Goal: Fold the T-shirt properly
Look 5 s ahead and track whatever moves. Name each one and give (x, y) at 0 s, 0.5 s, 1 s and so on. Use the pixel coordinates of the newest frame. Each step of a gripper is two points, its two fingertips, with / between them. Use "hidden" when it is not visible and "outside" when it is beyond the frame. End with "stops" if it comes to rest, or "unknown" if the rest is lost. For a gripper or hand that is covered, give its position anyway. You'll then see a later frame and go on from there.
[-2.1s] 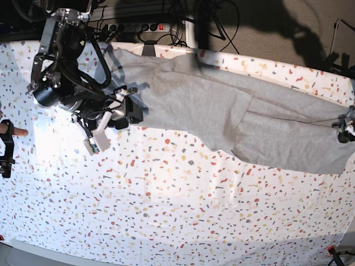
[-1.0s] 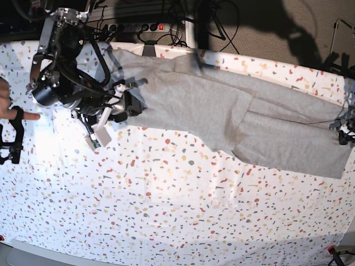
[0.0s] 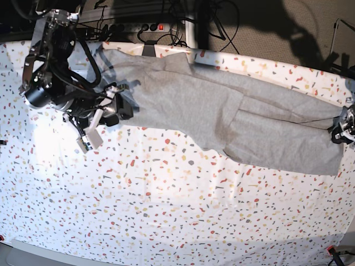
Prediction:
grey T-shirt: (222, 110) (229, 111) (234, 112) (221, 110) (210, 107) (204, 106) stops
robot's left gripper: (333, 131)/(327, 132) (337, 136)/(335, 137) outside (287, 126)/(286, 125) (238, 131)/(236, 130) (233, 129)/(227, 124) (268, 149)/(255, 145) (265, 150)/(250, 146) (235, 142)/(224, 138) (179, 126)/(170, 119) (233, 159)/(221, 153)
robot's right gripper: (133, 121)/(121, 129) (133, 121)/(121, 129) (136, 124)/(124, 132) (136, 124)/(124, 132) (133, 123)/(121, 130) (133, 124)/(121, 131) (133, 124)/(121, 131) (133, 123)/(121, 130) (133, 123)/(121, 131) (133, 123)/(121, 131) (119, 126)/(107, 133)

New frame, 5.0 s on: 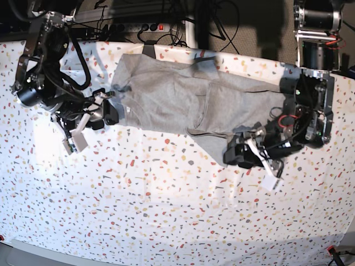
grey T-shirt: (206, 107) (206, 108) (206, 109) (207, 109) (210, 110) (213, 110) (188, 110) (180, 112) (202, 114) (216, 115) (221, 114)
robot's left gripper: (233, 159)/(221, 153) (201, 135)/(188, 129) (180, 145)/(168, 135) (271, 159)/(258, 152) (303, 149)/(291, 143) (303, 149)/(290, 143) (303, 149)/(290, 143) (301, 143)/(288, 137) (300, 138)/(288, 132) stops
robot's right gripper: (119, 126)/(107, 133) (121, 127)/(108, 133) (109, 110)/(97, 116) (104, 92)/(94, 95) (126, 96)/(116, 98) (162, 94)/(155, 96) (124, 104)/(123, 104) (119, 120)/(118, 121) (202, 133)/(201, 134) (256, 117)/(255, 118) (285, 128)/(271, 142)

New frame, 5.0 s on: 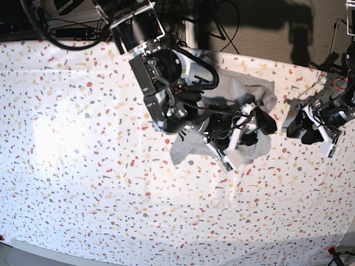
grey T-shirt: (221, 114) (219, 115) (218, 115) (218, 115) (219, 115) (219, 111) (216, 115) (211, 125) stops
robot's left gripper: (300, 139)/(287, 132) (301, 142)/(289, 137) (284, 124)/(274, 118) (265, 108)/(254, 102) (268, 98)/(256, 91) (256, 98)/(243, 91) (260, 130)/(247, 124) (250, 156)/(237, 151) (290, 151)/(278, 146) (316, 96)/(303, 90) (311, 20)/(297, 14)
robot's right gripper: (285, 128)/(271, 142) (271, 149)/(256, 164) (247, 130)/(233, 142) (250, 134)/(236, 145) (219, 153)/(203, 165) (199, 113)/(187, 123) (202, 88)/(189, 99) (202, 91)/(188, 102) (169, 104)/(153, 113) (147, 45)/(130, 52) outside

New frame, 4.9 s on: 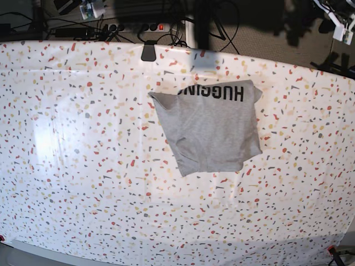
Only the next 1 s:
robot's left gripper: (318, 31)/(305, 26) outside outside
robot's right gripper: outside/(126, 1) outside outside

